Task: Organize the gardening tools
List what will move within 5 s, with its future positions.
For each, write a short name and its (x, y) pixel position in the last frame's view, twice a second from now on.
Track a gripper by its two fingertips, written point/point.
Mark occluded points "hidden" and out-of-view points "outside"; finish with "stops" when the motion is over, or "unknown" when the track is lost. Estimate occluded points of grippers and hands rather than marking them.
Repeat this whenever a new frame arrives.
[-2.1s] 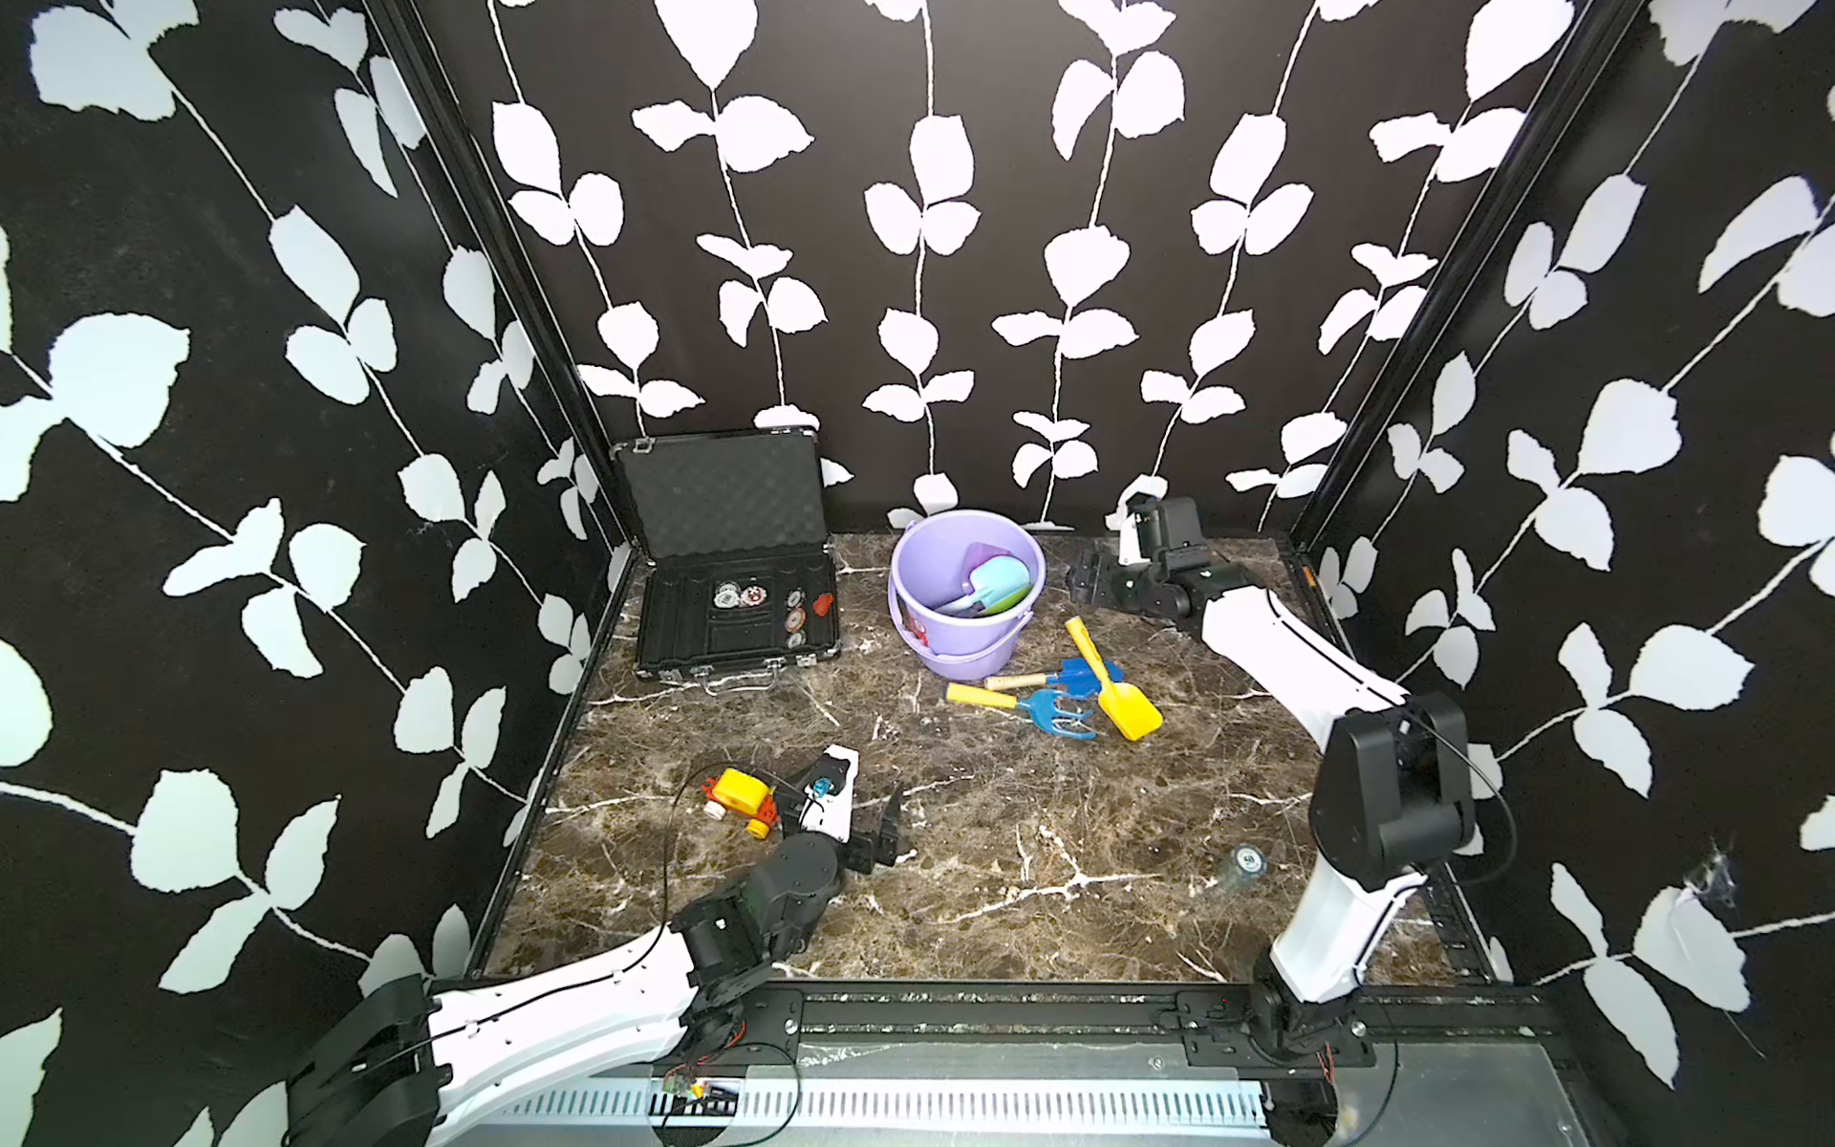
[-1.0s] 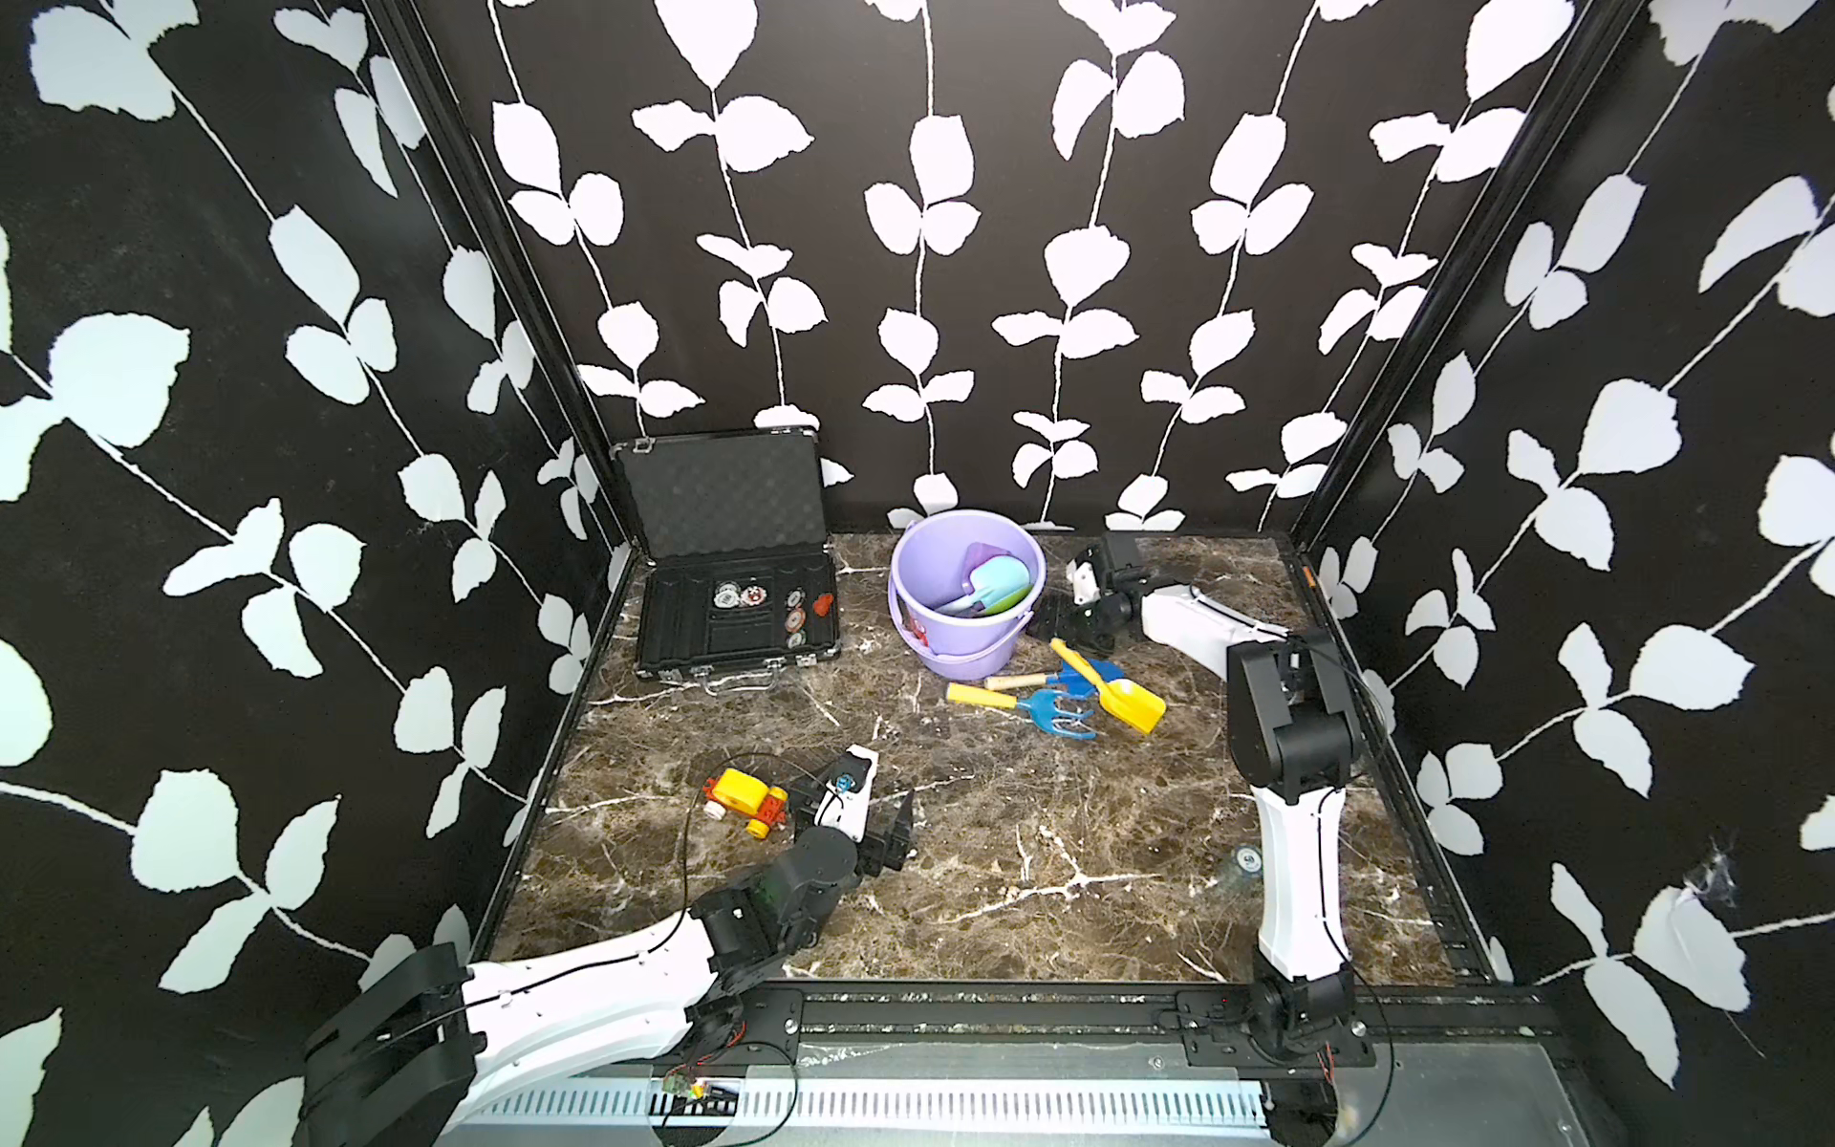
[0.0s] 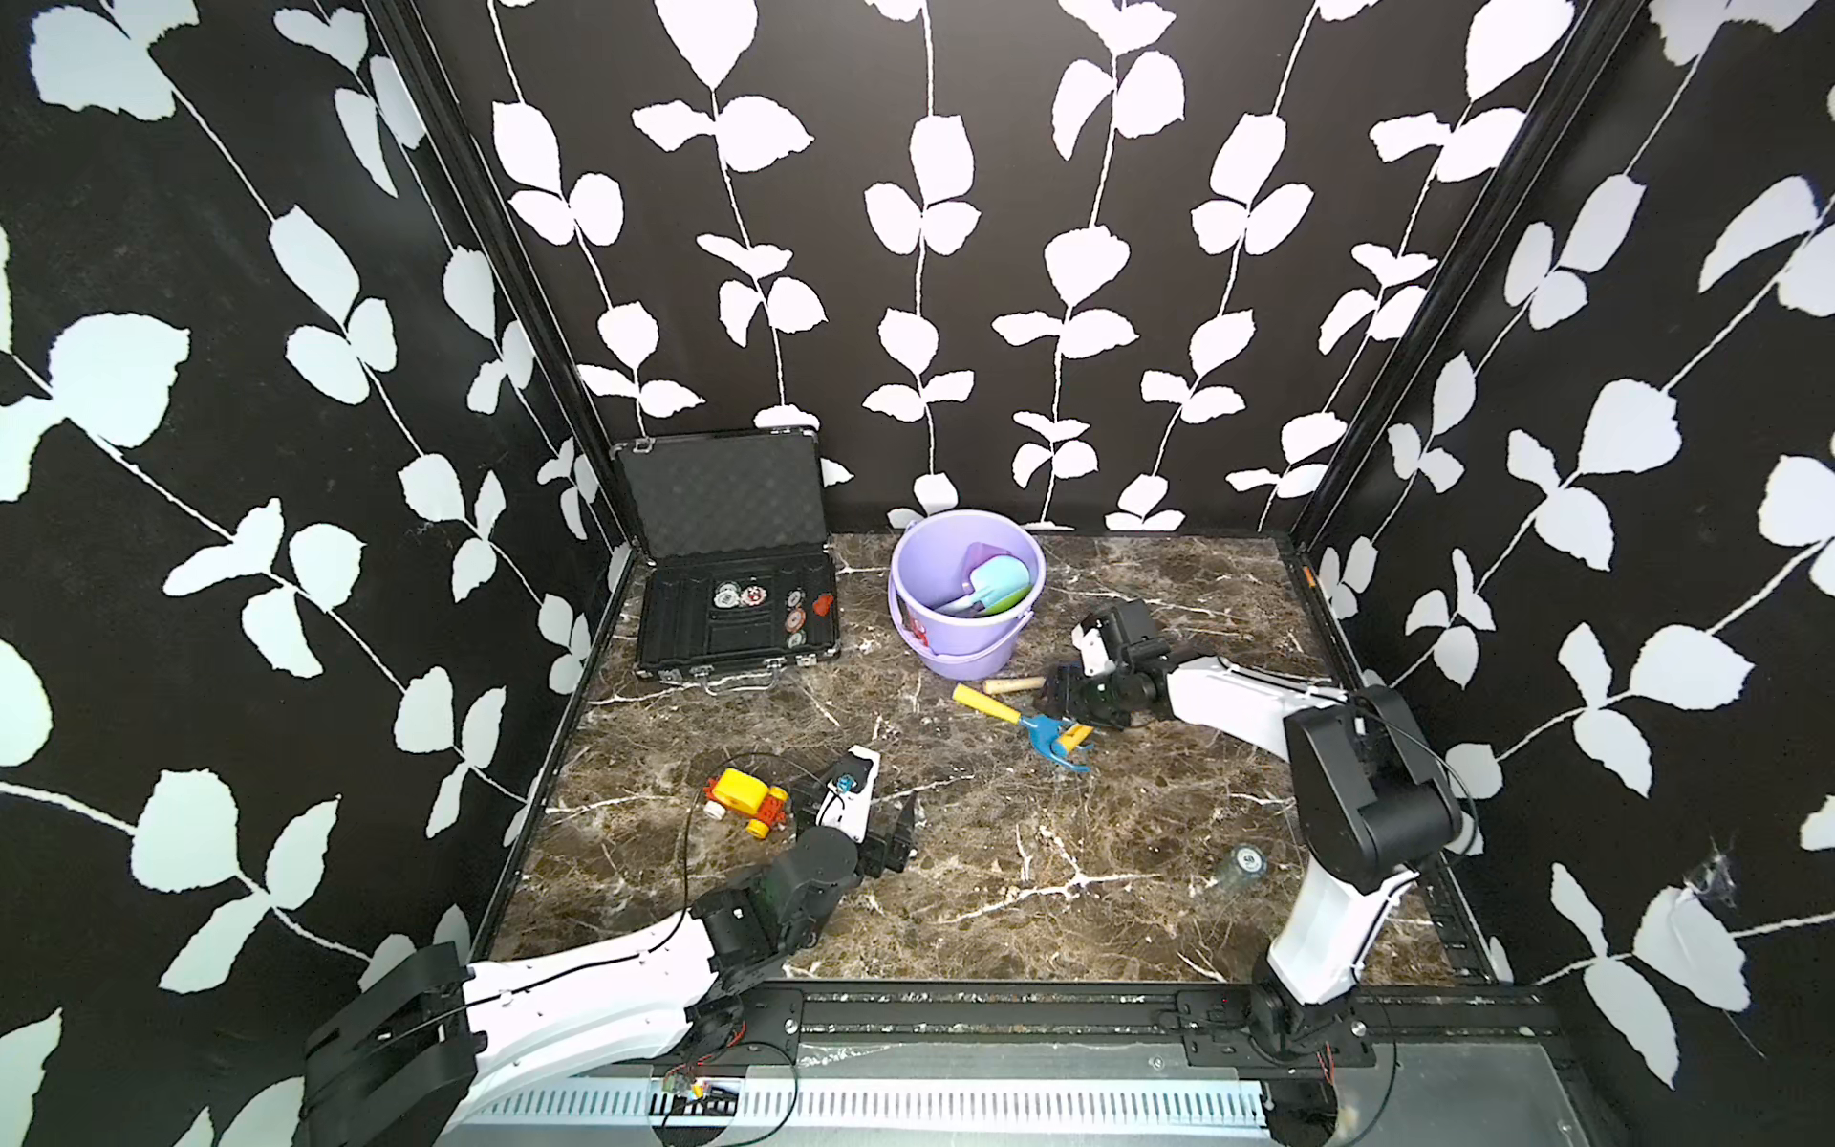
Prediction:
robot's left gripper: (843, 768)/(912, 794) (866, 772)/(932, 803) (869, 769)/(935, 800) (866, 767)/(933, 795) (867, 767)/(934, 795) (867, 767)/(934, 795) (867, 768)/(934, 795) (906, 750)/(972, 782) (995, 750)/(1045, 790) (1022, 750)/(1063, 787) (1032, 769)/(1041, 777)
robot's right gripper: (1034, 702)/(1070, 712) (1068, 681)/(1110, 691) (1154, 681)/(1190, 702) (1142, 672)/(1165, 695) (1126, 657)/(1141, 676) (1119, 660)/(1130, 676) (1117, 676)/(1123, 684) (1107, 688)/(1109, 692) stops

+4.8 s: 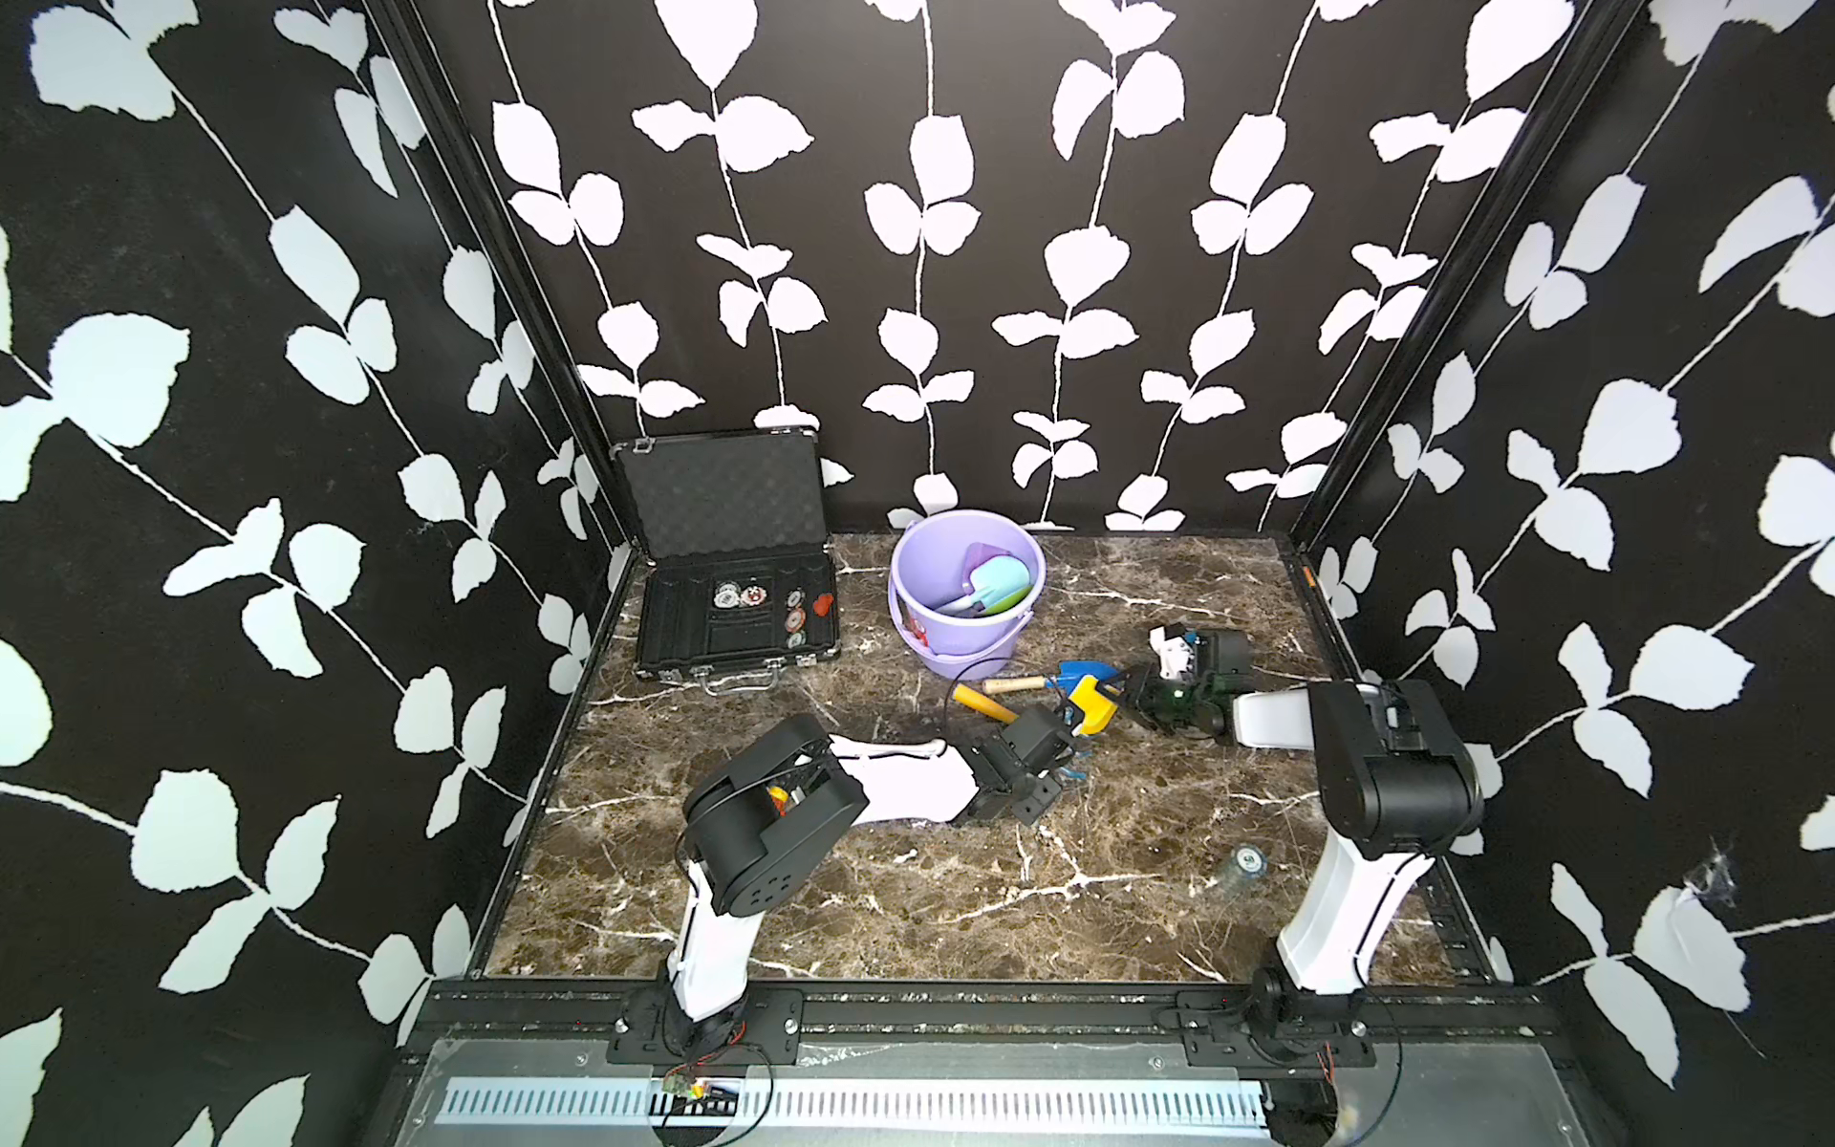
yellow plastic shovel: (1075, 723) (1078, 725) (1076, 718) (1080, 712) (1079, 713) (1070, 696) (1054, 602) (998, 569) (952, 549) (949, 563) (979, 587)
robot's left gripper: (1026, 765)/(1045, 782) (1026, 771)/(1036, 781) (1022, 768)/(1032, 778) (1031, 763)/(1041, 775) (1024, 771)/(1034, 783) (981, 743)/(1030, 791) (929, 735)/(990, 776) (912, 739)/(975, 778) (895, 741)/(960, 777) stops
robot's right gripper: (1097, 685)/(1106, 695) (1098, 677)/(1118, 695) (1106, 674)/(1134, 688) (1107, 690)/(1127, 698) (1099, 695)/(1102, 696) (1088, 687)/(1092, 687) (1068, 579)/(1072, 577) (986, 480)/(991, 478) (954, 527)/(958, 525) (950, 546)/(954, 544) (949, 573)/(983, 561)

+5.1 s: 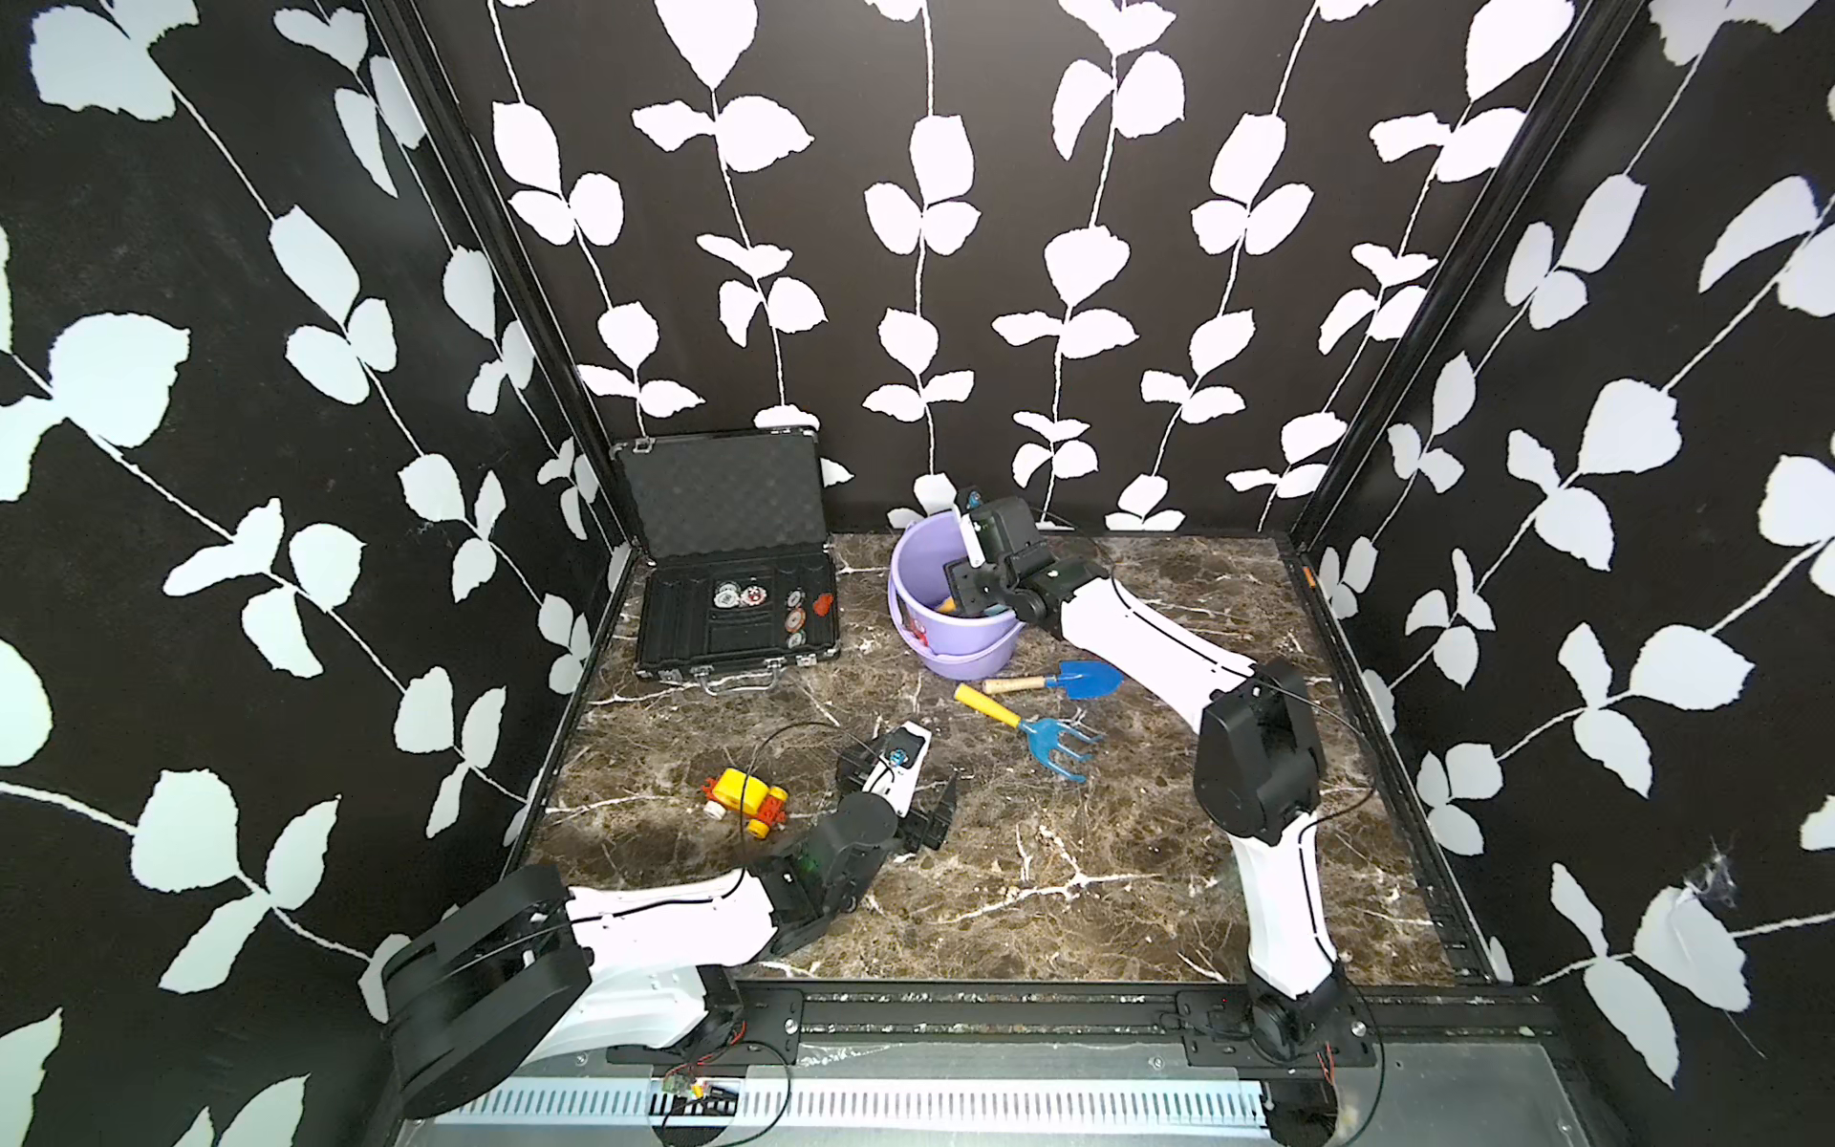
blue rake with yellow handle: (1024, 728) (1024, 728) (1024, 728) (1024, 728) (1024, 728) (1024, 728) (1024, 731) (1030, 745) (1016, 785) (1017, 801) (1011, 782)
robot's left gripper: (886, 741)/(952, 773) (915, 716)/(973, 757) (969, 699)/(1007, 746) (1004, 701)/(1025, 749) (1009, 697)/(1019, 738) (1003, 694)/(1006, 737) (1007, 701)/(1004, 741) (1013, 727)/(1008, 761) (999, 777)/(994, 809) (968, 792)/(969, 821) (958, 788)/(962, 800)
robot's right gripper: (949, 574)/(987, 561) (997, 563)/(1062, 552) (1108, 658)/(1180, 666) (1168, 693)/(1245, 708) (1176, 699)/(1253, 715) (1181, 699)/(1259, 715) (1190, 705)/(1268, 723) (1199, 705)/(1277, 723) (1196, 708)/(1273, 726) (1176, 728)/(1253, 743) (1144, 748)/(1210, 759)

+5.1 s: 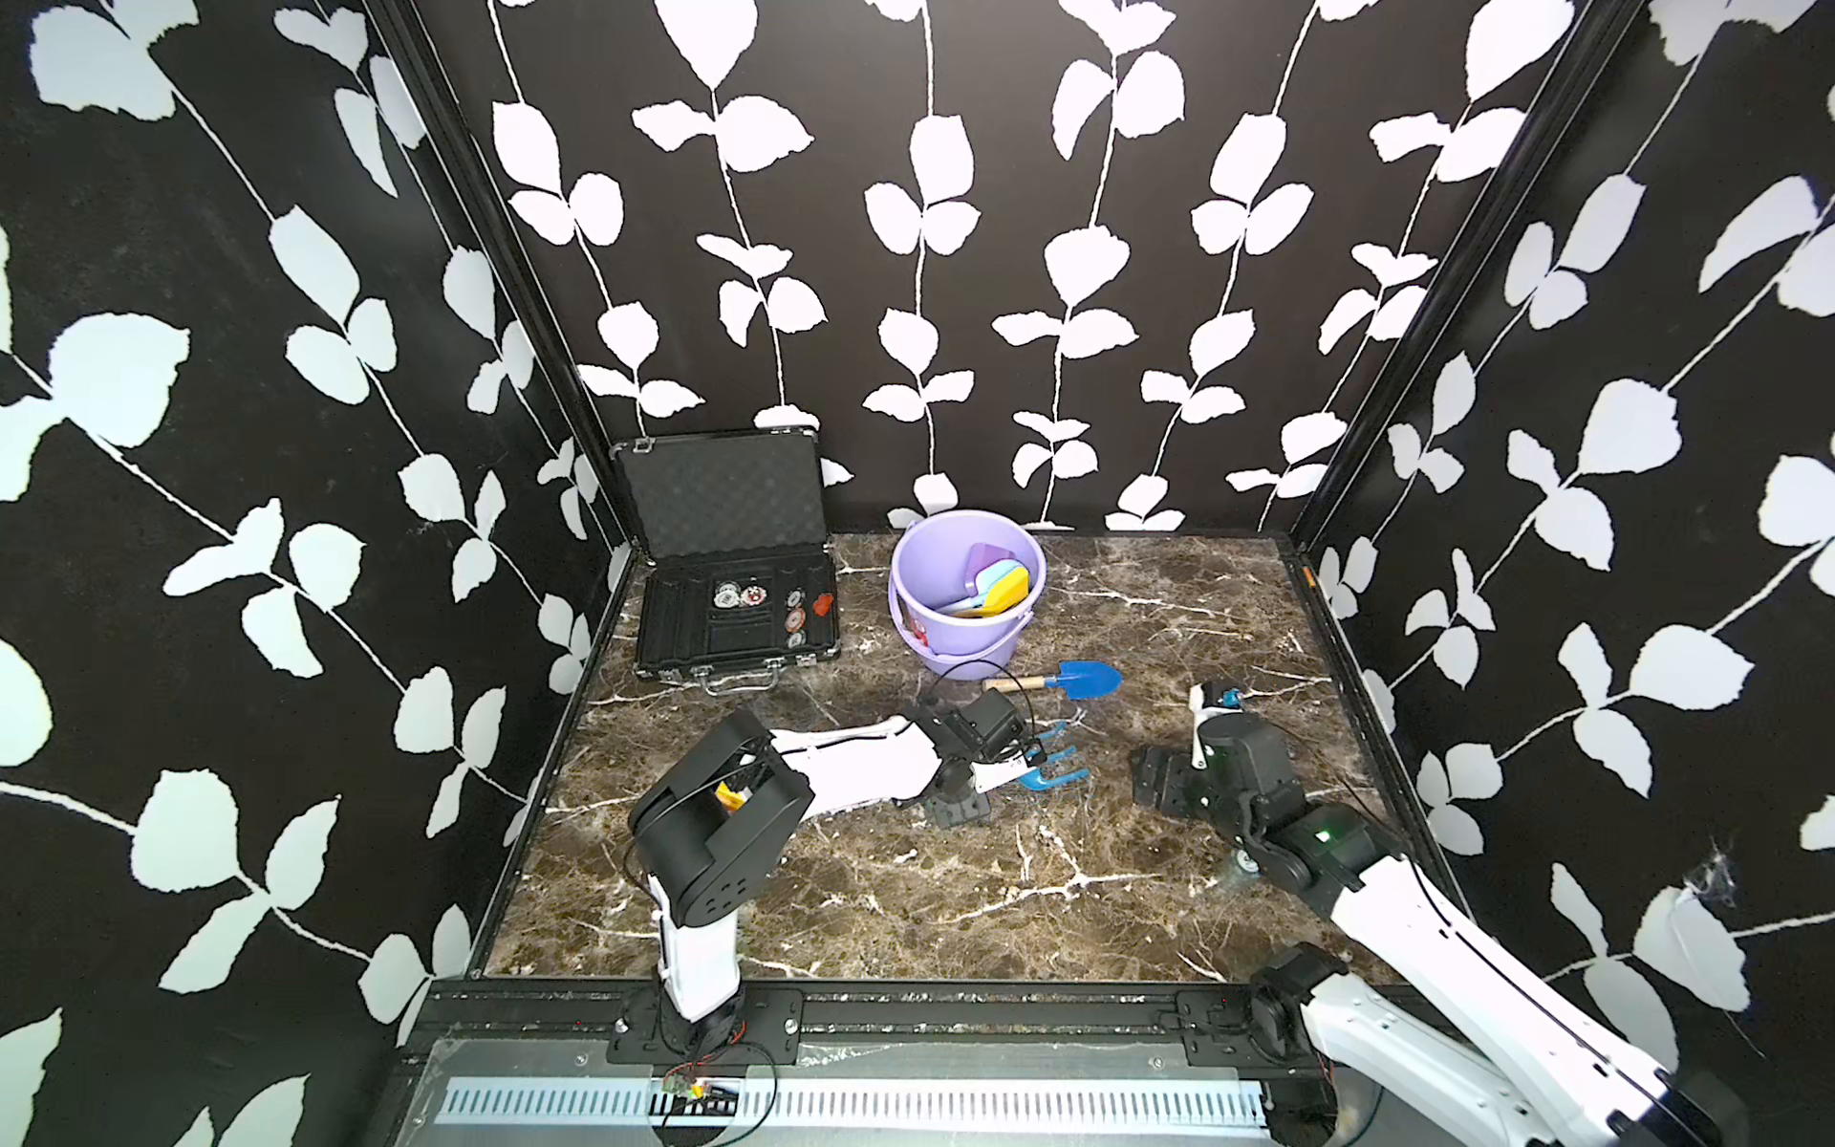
blue rake with yellow handle: (1009, 777) (1006, 754) (1006, 737) (1013, 725) (1016, 710) (1017, 681) (1009, 569) (972, 526) (960, 556) (965, 571) (984, 585)
robot's left gripper: (957, 783)/(961, 795) (964, 777)/(972, 787) (972, 770)/(982, 780) (990, 768)/(999, 777) (994, 762)/(1004, 771) (944, 722)/(1004, 766) (892, 717)/(960, 749) (880, 717)/(950, 745) (875, 721)/(945, 748) (877, 724)/(946, 752) (895, 720)/(960, 750)
robot's right gripper: (1133, 752)/(1195, 762) (1071, 732)/(1119, 739) (1049, 721)/(1090, 727) (1024, 706)/(1050, 708) (1022, 694)/(1023, 694) (1019, 645)/(1022, 644) (1023, 540)/(1026, 539) (960, 501)/(963, 500) (953, 533)/(955, 532) (958, 565)/(974, 560) (952, 568)/(992, 555)

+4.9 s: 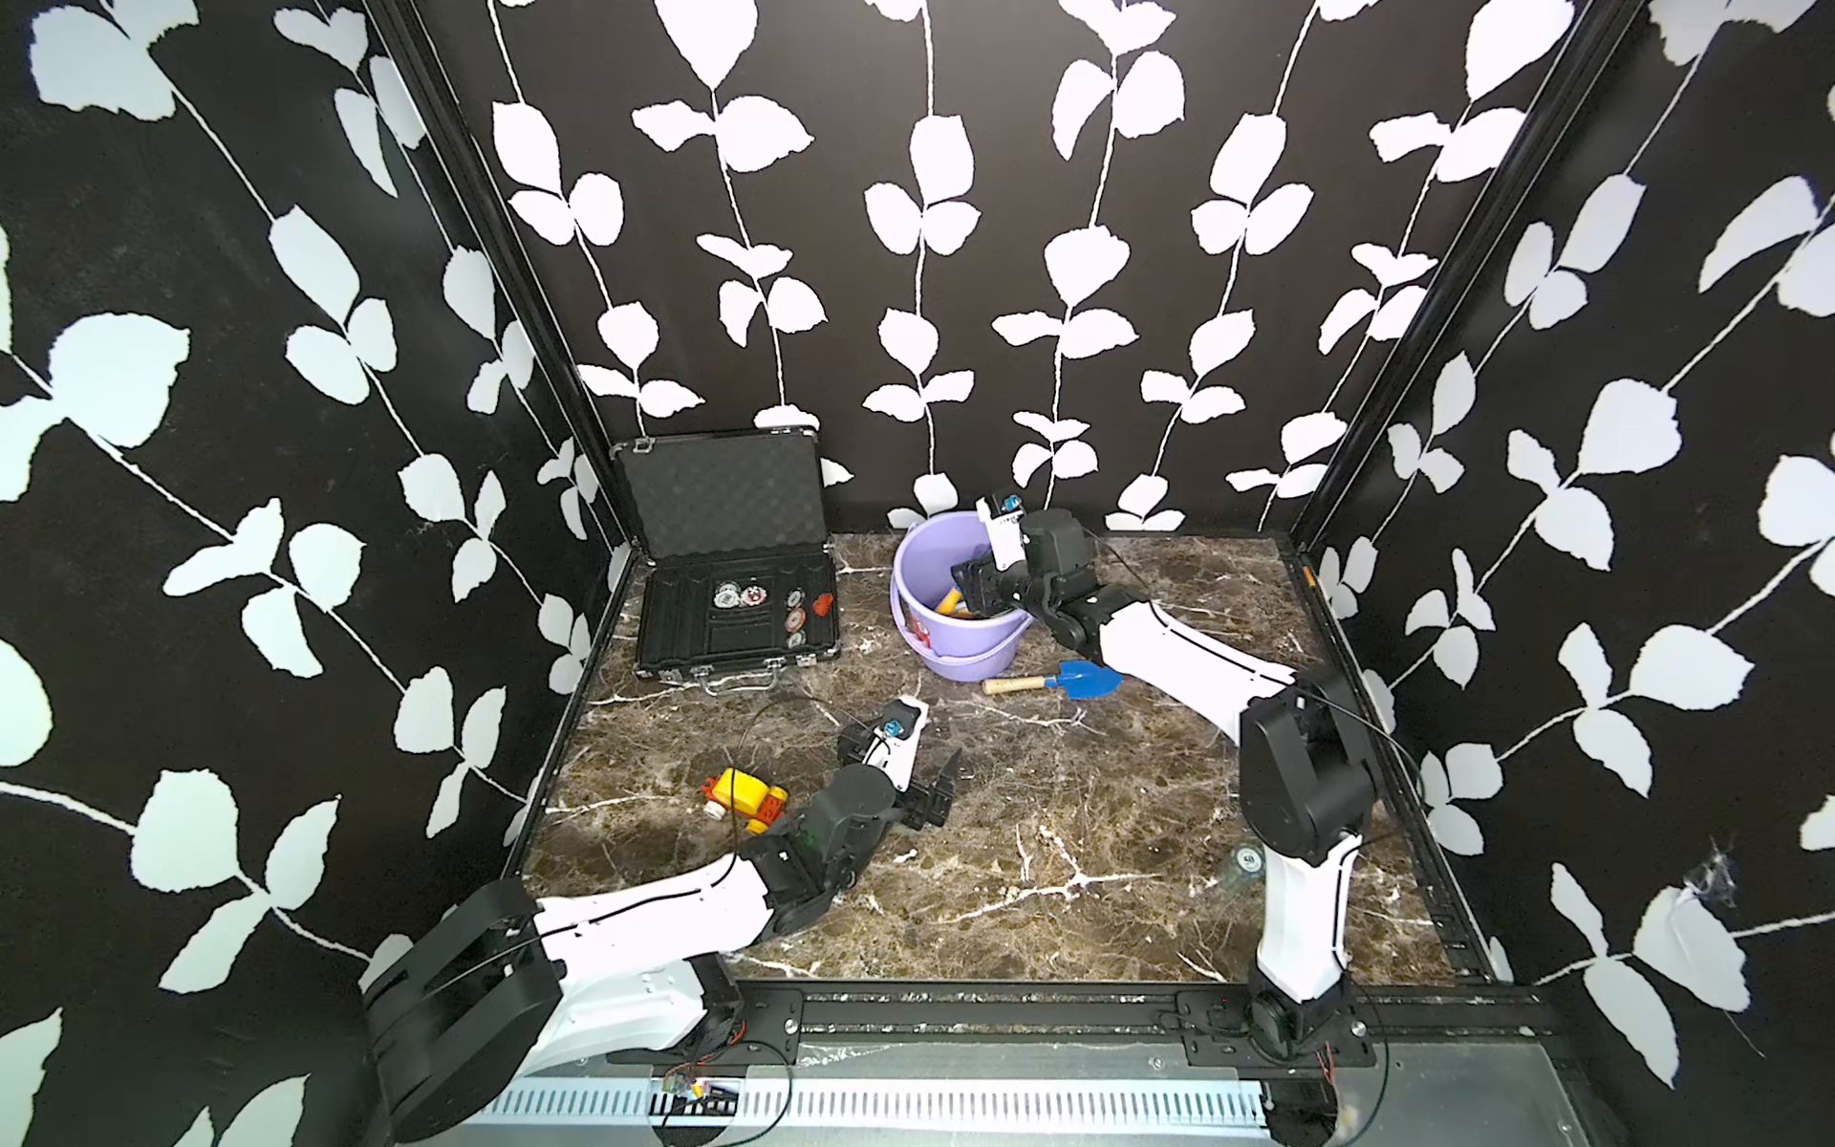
blue trowel with wooden handle: (1058, 680) (1058, 680) (1058, 680) (1058, 680) (1058, 680) (1058, 680) (1058, 683) (1060, 691) (1069, 711) stops
robot's left gripper: (891, 721)/(957, 750) (946, 708)/(1000, 740) (1005, 700)/(1037, 729) (1039, 680)/(1064, 710) (1026, 670)/(1049, 702) (1019, 670)/(1048, 709) (1024, 671)/(1054, 711) (1026, 685)/(1051, 719) (1029, 724)/(1049, 753) (1027, 741)/(1036, 753) (1029, 741)/(1036, 750)
robot's right gripper: (951, 570)/(987, 559) (1003, 558)/(1061, 546) (1114, 644)/(1187, 648) (1205, 669)/(1285, 686) (1219, 684)/(1300, 703) (1222, 691)/(1301, 711) (1227, 693)/(1306, 715) (1227, 698)/(1305, 721) (1226, 697)/(1302, 721) (1210, 695)/(1286, 719) (1190, 699)/(1264, 720)

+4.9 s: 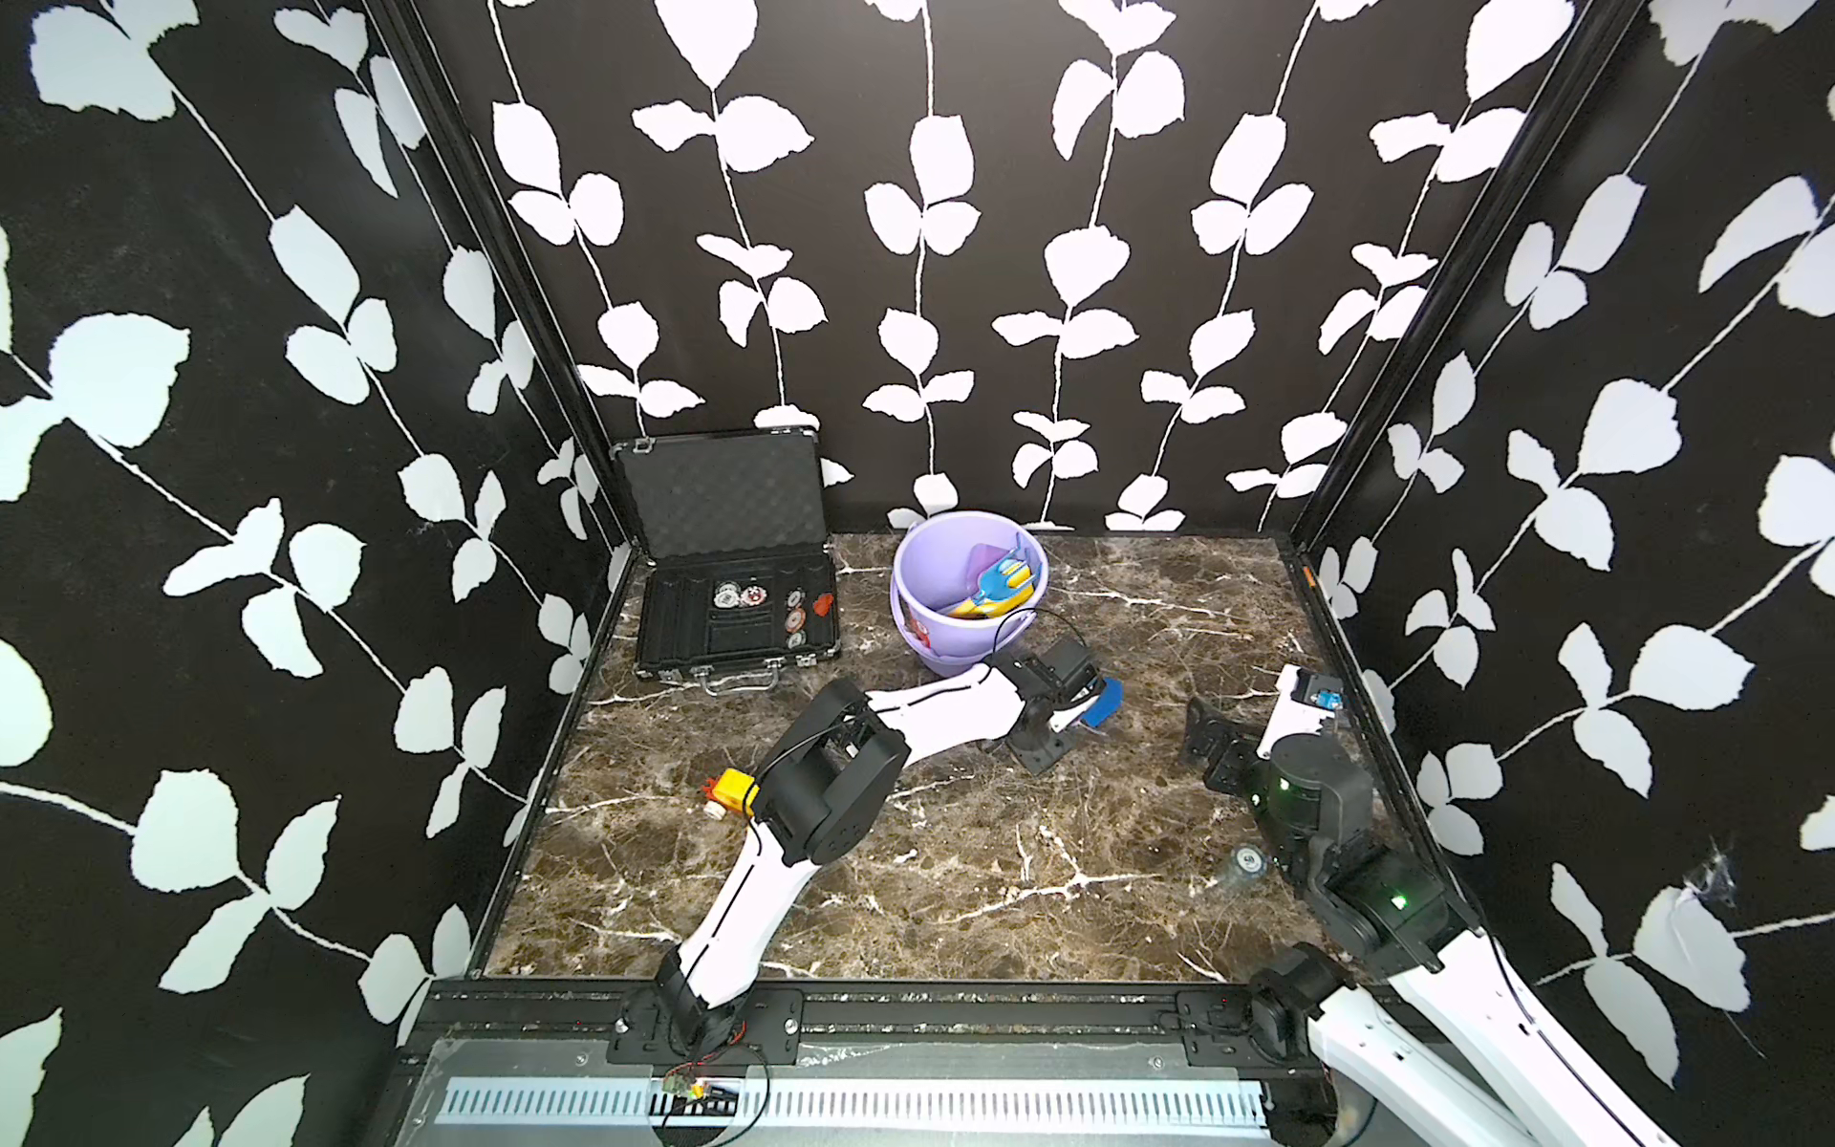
blue trowel with wooden handle: (1072, 725) (1051, 725) (1038, 725) (1037, 724) (1040, 723) (1043, 723) (1046, 721) (1037, 668) (1002, 582) (954, 545) (932, 562)
robot's left gripper: (1029, 742)/(1036, 750) (1014, 749)/(1022, 757) (1004, 758)/(1012, 766) (1000, 764)/(1008, 772) (1009, 766)/(1017, 775) (1009, 767)/(1017, 776) (982, 743)/(1025, 787) (905, 724)/(965, 758) (842, 725)/(911, 747) (818, 731)/(890, 748) (815, 732)/(886, 749)
robot's right gripper: (1191, 698)/(1266, 719) (1171, 694)/(1244, 715) (1120, 697)/(1184, 712) (1094, 685)/(1132, 703) (1065, 685)/(1092, 701) (1065, 678)/(1072, 683) (1054, 684)/(1055, 684) (1034, 632)/(1035, 632) (1011, 530)/(1011, 529) (938, 503)/(938, 503) (915, 533)/(916, 533)

